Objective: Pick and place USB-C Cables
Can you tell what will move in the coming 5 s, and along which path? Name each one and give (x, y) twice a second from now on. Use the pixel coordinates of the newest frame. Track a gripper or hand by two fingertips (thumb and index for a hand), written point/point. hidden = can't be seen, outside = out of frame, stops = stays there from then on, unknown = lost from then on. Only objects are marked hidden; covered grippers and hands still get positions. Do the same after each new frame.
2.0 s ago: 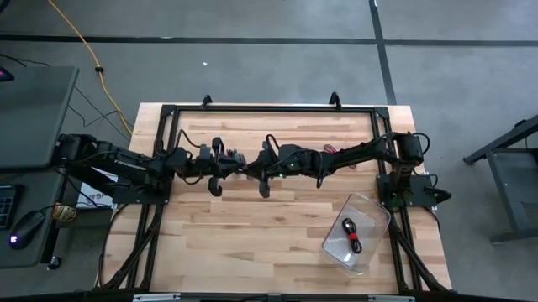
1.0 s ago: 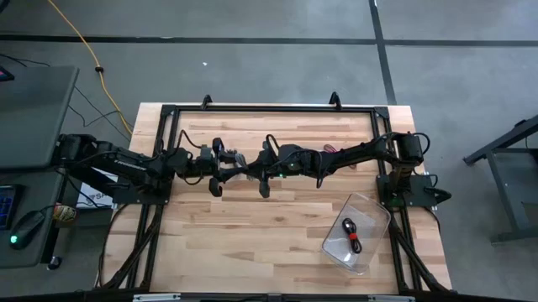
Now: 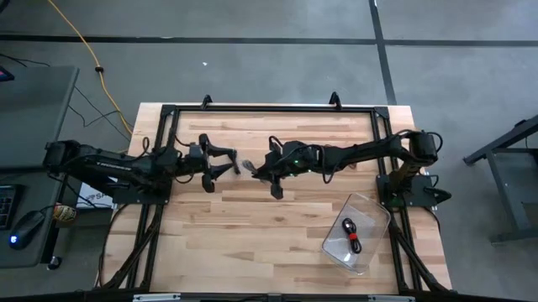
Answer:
gray bundled cable: (254, 171) (296, 159) (307, 157) (307, 157) (307, 157) (303, 171) (321, 194) (339, 221) hidden hidden hidden
robot's right gripper: (252, 176)/(252, 175) (291, 162)/(291, 160) (298, 160)/(298, 159) (298, 160)/(298, 159) (298, 160)/(298, 159) (294, 169)/(294, 168) (322, 201)/(322, 200) (340, 238)/(341, 237) (357, 239)/(357, 238) (360, 232)/(360, 232) (359, 237)/(358, 236)

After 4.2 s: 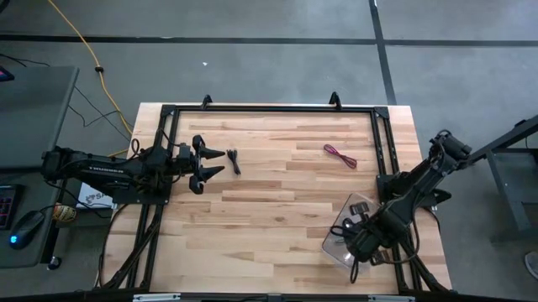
human hand: outside outside (463, 284)/(469, 294) outside outside outside (476, 289)/(468, 295) (473, 287)/(468, 294) (465, 284)/(467, 293) (462, 284)/(466, 293) (460, 284)/(464, 293)

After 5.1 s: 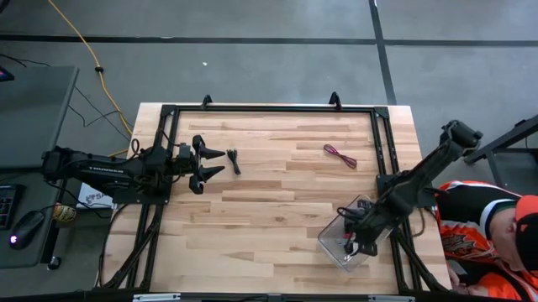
robot's left gripper: (225, 155)/(225, 167) (225, 155)/(225, 167) (225, 155)/(225, 167) (225, 155)/(225, 167) (225, 154)/(225, 166) (225, 154)/(225, 166) (225, 153)/(225, 166) (225, 154)/(225, 166) (225, 154)/(225, 166) (225, 154)/(225, 166) (223, 145)/(227, 154)
robot's right gripper: (354, 242)/(354, 232) (330, 208)/(331, 197) (310, 170)/(314, 160) (293, 164)/(293, 151) (308, 161)/(309, 150) stops

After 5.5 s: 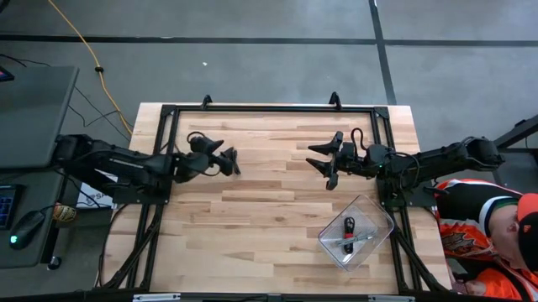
black bundled cable: (234, 161) (234, 161) (234, 161) (234, 161) (234, 161) (235, 160) (235, 160) (236, 159) (238, 158) (241, 156) (245, 154)
robot's left gripper: (225, 141)/(233, 147) (233, 151)/(241, 156) (225, 153)/(234, 156) (229, 156)/(238, 158) (233, 157)/(242, 159) (232, 155)/(242, 157) (234, 154)/(239, 154) (236, 154)/(237, 154) (237, 154)/(237, 154) (240, 149)/(240, 149) (245, 148)/(245, 148)

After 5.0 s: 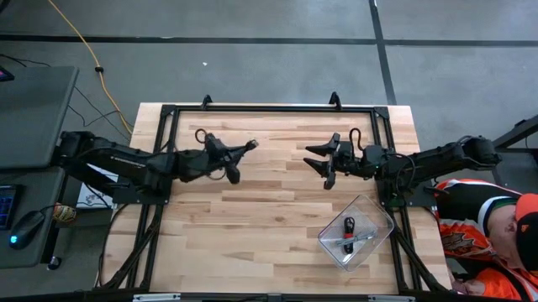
black bundled cable: (245, 154) (242, 158) (230, 164) (228, 165) (227, 165) (227, 164) (227, 164) (231, 164) (238, 167) stops
robot's left gripper: (245, 148)/(245, 148) (244, 153)/(244, 153) (229, 161)/(229, 161) (228, 162)/(228, 162) (226, 162)/(226, 162) (226, 162)/(226, 162) (226, 162)/(226, 162) (228, 162)/(228, 162) (240, 164)/(240, 164) stops
robot's right gripper: (303, 158)/(305, 149) (296, 159)/(298, 149) (273, 157)/(275, 148) (238, 164)/(239, 155) (238, 162)/(239, 153) (238, 163)/(239, 154) (237, 162)/(240, 150) stops

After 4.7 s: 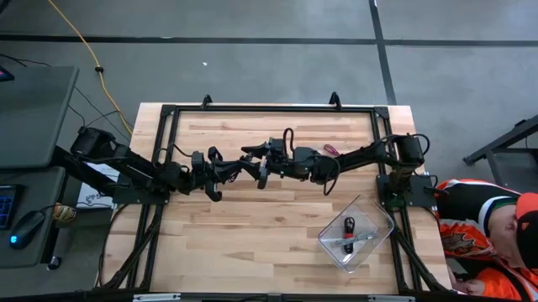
black bundled cable: (240, 167) (240, 167) (239, 165) (239, 165) (266, 166) (293, 166) (315, 171) (332, 180) (349, 188) hidden hidden
robot's left gripper: (240, 164)/(240, 164) (240, 164)/(240, 164) (240, 163)/(240, 163) (241, 162)/(242, 168) (227, 157)/(227, 168) (227, 163)/(226, 175) (242, 174)/(241, 187) (241, 167)/(242, 179) stops
robot's right gripper: (237, 160)/(241, 149) (238, 159)/(241, 151) (239, 156)/(240, 154) (239, 156)/(240, 154) (248, 156)/(249, 153) (294, 152)/(296, 150) (300, 159)/(301, 156) (312, 204)/(312, 202) (336, 220)/(337, 218) (331, 228)/(332, 225) (351, 236)/(351, 234)

